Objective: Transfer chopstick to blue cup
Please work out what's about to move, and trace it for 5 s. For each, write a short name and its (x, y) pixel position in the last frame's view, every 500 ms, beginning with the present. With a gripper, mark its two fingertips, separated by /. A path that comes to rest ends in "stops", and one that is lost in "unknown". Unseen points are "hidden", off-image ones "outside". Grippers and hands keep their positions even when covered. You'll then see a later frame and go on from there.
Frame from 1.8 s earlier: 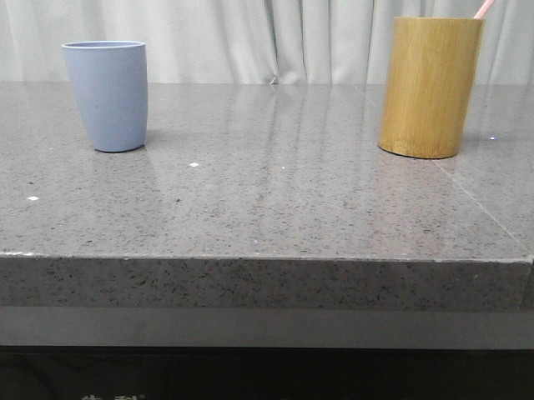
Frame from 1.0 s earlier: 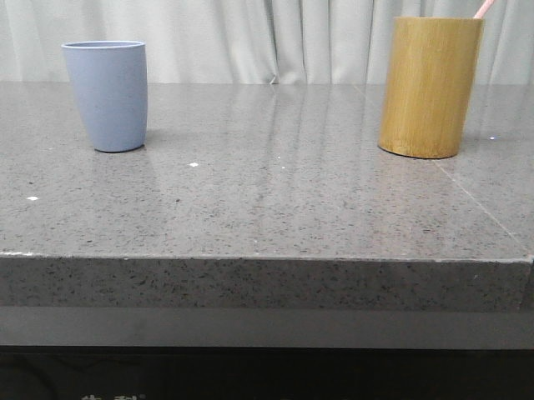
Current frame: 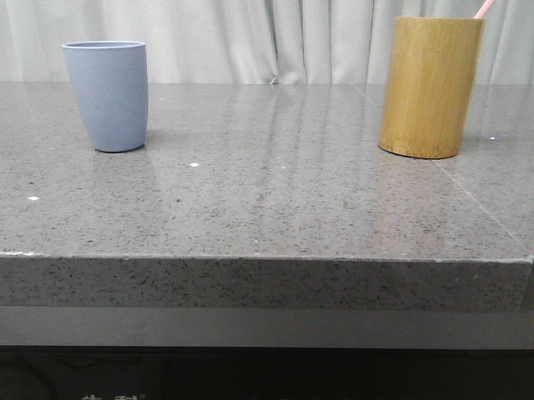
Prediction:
blue cup: (109, 95) (109, 95) (109, 95) (109, 95) (109, 95) (109, 94) (109, 93) (168, 58) (240, 67) (281, 95) (281, 97)
black gripper: outside outside outside outside outside outside (72, 72)/(86, 69) (128, 34)/(140, 31) (202, 41)/(215, 38) (246, 71)/(258, 68) (245, 71)/(265, 68)

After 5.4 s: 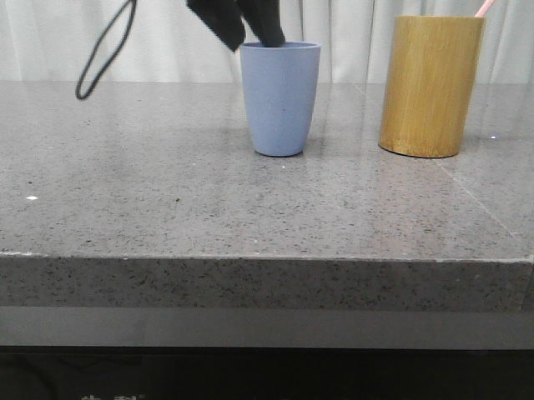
pink chopstick: (461, 43) (461, 43) (462, 43) (464, 43) (467, 33) (471, 18) hidden hidden (307, 23) (306, 38) (305, 38)

